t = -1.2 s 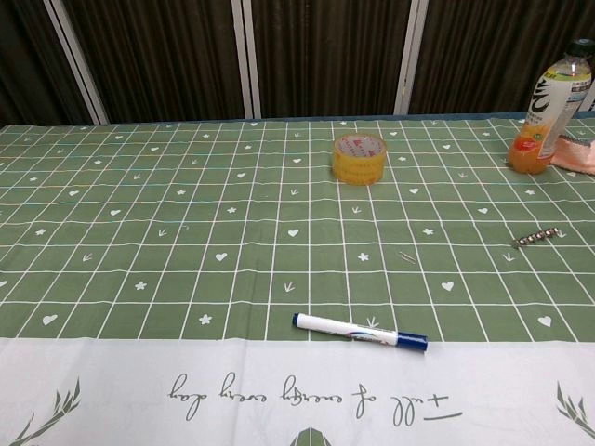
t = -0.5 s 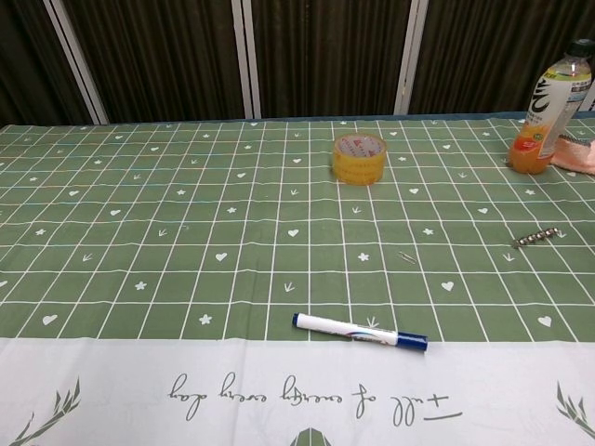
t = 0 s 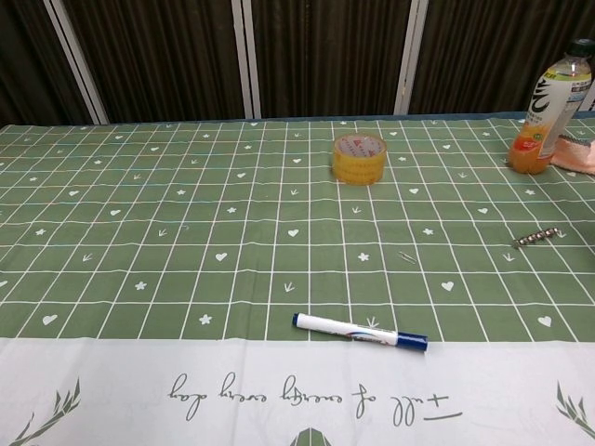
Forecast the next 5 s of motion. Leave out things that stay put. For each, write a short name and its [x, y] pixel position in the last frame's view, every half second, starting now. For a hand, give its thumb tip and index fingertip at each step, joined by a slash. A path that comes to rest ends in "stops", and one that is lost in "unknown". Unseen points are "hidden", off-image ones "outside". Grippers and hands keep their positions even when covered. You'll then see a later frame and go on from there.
chain of metal beads: [535, 237] [535, 237] [535, 237] [535, 237] [535, 237] [535, 237] [533, 237] [529, 222] [525, 204] [490, 198] [455, 203]
right robot hand: outside outside [570, 231]/[561, 206] [561, 240]/[552, 217] [556, 242]/[549, 221] [552, 242]/[544, 226] [547, 237]/[541, 227] [541, 218]/[536, 209] [535, 196]/[530, 187] [500, 190]/[495, 180] [464, 195]/[460, 186]

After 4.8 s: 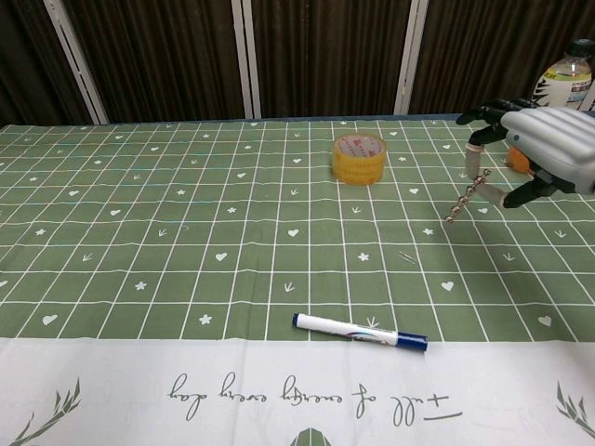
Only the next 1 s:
chain of metal beads: [468, 195] [437, 216] [435, 220]
right robot hand: [477, 188]/[472, 178] [445, 206]/[442, 197] [443, 213]/[440, 203]

